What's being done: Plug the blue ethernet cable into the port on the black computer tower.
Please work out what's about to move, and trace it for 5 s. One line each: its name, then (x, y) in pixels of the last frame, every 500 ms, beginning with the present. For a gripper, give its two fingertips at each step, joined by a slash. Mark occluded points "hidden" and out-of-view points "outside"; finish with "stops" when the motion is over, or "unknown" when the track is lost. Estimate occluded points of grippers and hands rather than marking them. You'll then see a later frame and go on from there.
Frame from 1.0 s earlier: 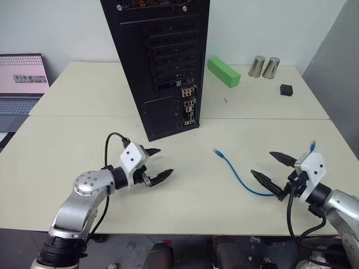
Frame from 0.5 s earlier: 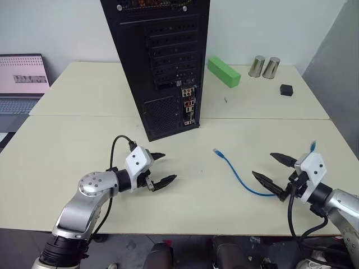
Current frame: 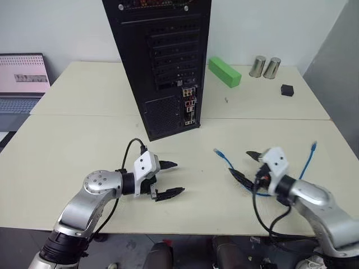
blue ethernet cable: (268, 177) (268, 177) (269, 178) (261, 180) (259, 180) (259, 180) (259, 183) (260, 181) (258, 179) stops
left gripper: (178, 165)/(185, 188) (179, 159)/(186, 183) (181, 154)/(187, 177) (192, 152)/(195, 177) (194, 163)/(196, 175) (195, 169)/(196, 174) (199, 173)/(198, 178) (204, 162)/(200, 169) (203, 154)/(199, 162) (202, 153)/(198, 161) (199, 150)/(197, 160)
right gripper: (228, 168)/(246, 152) (217, 164)/(231, 153) (220, 157)/(224, 155) (203, 173)/(205, 169) (201, 172)/(202, 168) (199, 173)/(201, 168) (206, 183)/(209, 168) (204, 176)/(215, 156) (196, 173)/(207, 158) (197, 165)/(202, 159) (199, 161)/(202, 157)

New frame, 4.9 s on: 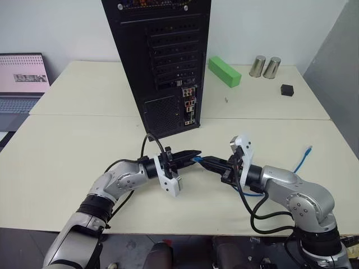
blue ethernet cable: (257, 177) (258, 176) (252, 163) (243, 153) (239, 150) (237, 150) (237, 150) (236, 149) (232, 147) stops
left gripper: (201, 151)/(197, 160) (191, 144)/(194, 160) (162, 139)/(181, 151) (148, 133)/(174, 142) (147, 131)/(174, 139) (148, 130)/(175, 138) (149, 129)/(176, 138) (150, 128)/(177, 137) (152, 128)/(179, 137) stops
right gripper: (199, 161)/(201, 158) (202, 157)/(204, 154) (200, 134)/(203, 130) (193, 117)/(196, 115) (190, 111)/(193, 109) (190, 110)/(193, 108) (190, 110)/(193, 108) (189, 109)/(192, 107) (184, 108)/(186, 106) stops

